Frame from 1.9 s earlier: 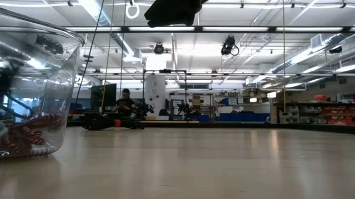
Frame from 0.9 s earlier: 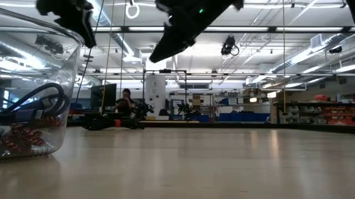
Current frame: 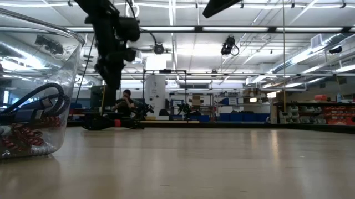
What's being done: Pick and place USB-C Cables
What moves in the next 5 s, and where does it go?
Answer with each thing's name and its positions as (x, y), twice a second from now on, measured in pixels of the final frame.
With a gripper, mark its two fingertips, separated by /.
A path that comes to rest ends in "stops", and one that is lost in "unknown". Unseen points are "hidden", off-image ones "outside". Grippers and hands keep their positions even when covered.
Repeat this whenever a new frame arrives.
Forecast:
black cable bundle with red strap: (113, 123) (113, 123) (113, 123) (118, 101) (124, 79) (116, 48) (81, 11) hidden (26, 98) stops
robot's left gripper: (113, 89)/(117, 88) (111, 113)/(116, 113) (114, 122)/(118, 123) (113, 122)/(113, 122) (108, 113)/(108, 113) (122, 44)/(122, 44) outside outside (62, 7)/(40, 2) outside outside
robot's right gripper: (211, 11)/(206, 17) (219, 19)/(214, 25) (225, 13)/(219, 20) (227, 11)/(221, 19) (229, 13)/(223, 20) (242, 60)/(237, 59) (252, 74)/(247, 71) (246, 71)/(242, 69) (247, 71)/(243, 69) outside outside

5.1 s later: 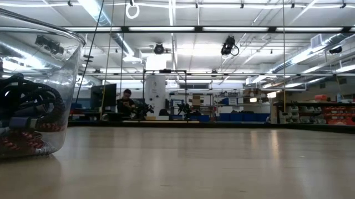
robot's left gripper: outside outside outside outside outside (81, 15)/(79, 13) (80, 24)/(78, 22) (87, 33)/(85, 31) (89, 43)/(88, 41) (87, 41)/(86, 39) (88, 47)/(87, 45)
robot's right gripper: outside outside outside outside/(251, 7) outside (272, 29)/(272, 29) (282, 31)/(282, 32) (290, 33)/(290, 33) (286, 43)/(286, 43) (284, 39)/(284, 39) (280, 51)/(279, 51)

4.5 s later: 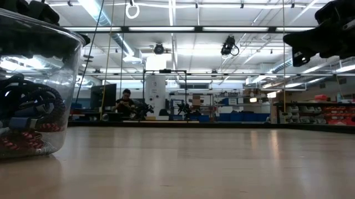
robot's right gripper: (284, 39)/(284, 39) (280, 51)/(279, 51) stops

